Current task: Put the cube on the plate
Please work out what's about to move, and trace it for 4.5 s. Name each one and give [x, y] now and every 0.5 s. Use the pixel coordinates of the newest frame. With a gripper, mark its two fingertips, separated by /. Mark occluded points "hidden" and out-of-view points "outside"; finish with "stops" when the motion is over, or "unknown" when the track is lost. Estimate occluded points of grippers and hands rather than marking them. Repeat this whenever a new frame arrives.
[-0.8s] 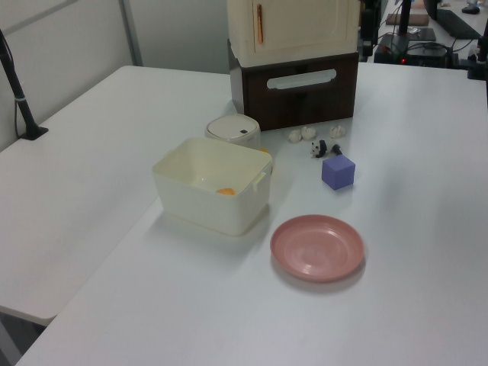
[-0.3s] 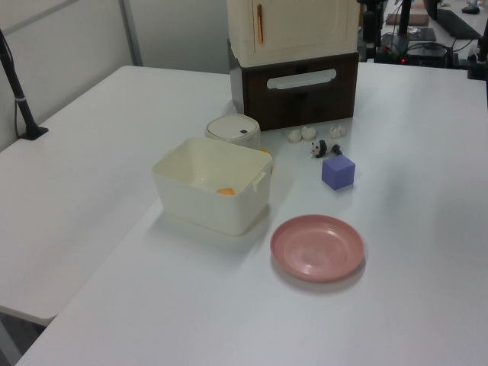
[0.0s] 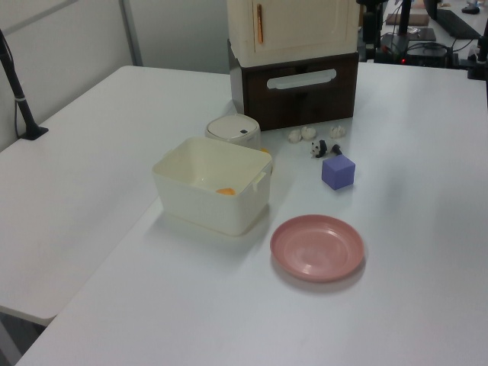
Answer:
purple cube: [338, 172] [338, 172] [338, 172] [338, 172] [338, 172] [337, 172] [336, 166] [333, 166] [323, 214] [319, 228]
gripper: [376, 47]/[371, 59] [376, 54]/[371, 65] [358, 97]/[362, 110] [343, 135]/[352, 152] [340, 153]/[350, 171] [343, 163]/[347, 174] [348, 155]/[352, 165] [339, 155]/[340, 167] [333, 207]/[331, 223] [334, 168]/[323, 194]

